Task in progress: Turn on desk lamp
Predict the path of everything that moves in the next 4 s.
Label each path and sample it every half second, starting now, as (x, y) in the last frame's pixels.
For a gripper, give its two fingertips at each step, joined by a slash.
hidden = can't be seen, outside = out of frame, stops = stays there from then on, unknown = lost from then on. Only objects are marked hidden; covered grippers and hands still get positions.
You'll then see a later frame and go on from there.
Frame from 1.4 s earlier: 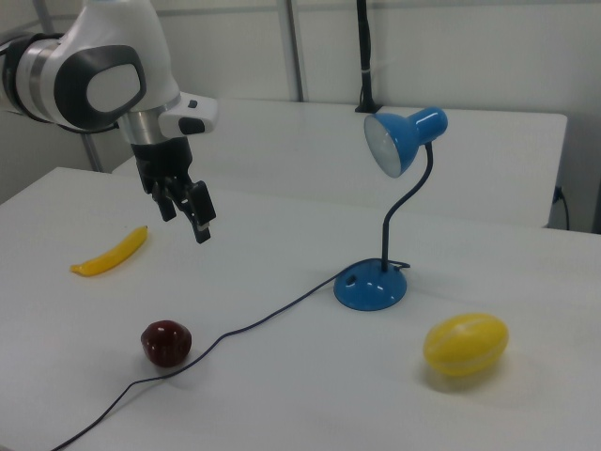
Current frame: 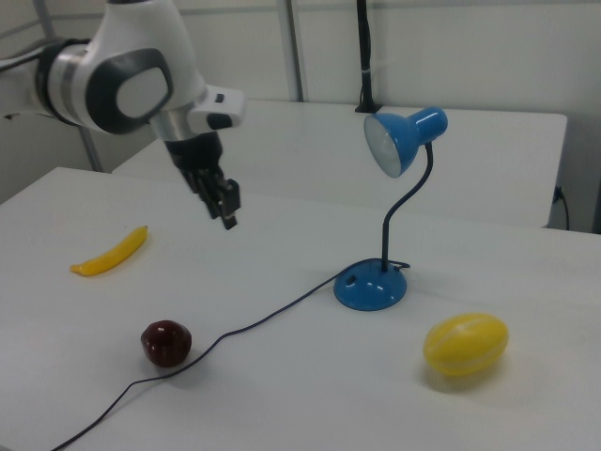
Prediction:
gripper: (232, 227)/(218, 217) (314, 235)/(314, 235) (354, 253)/(354, 253) (355, 273)/(355, 272) (355, 279)/(355, 278) (357, 278)/(357, 278) (357, 273)/(357, 273) (333, 243)/(329, 239) (254, 230)/(238, 220)

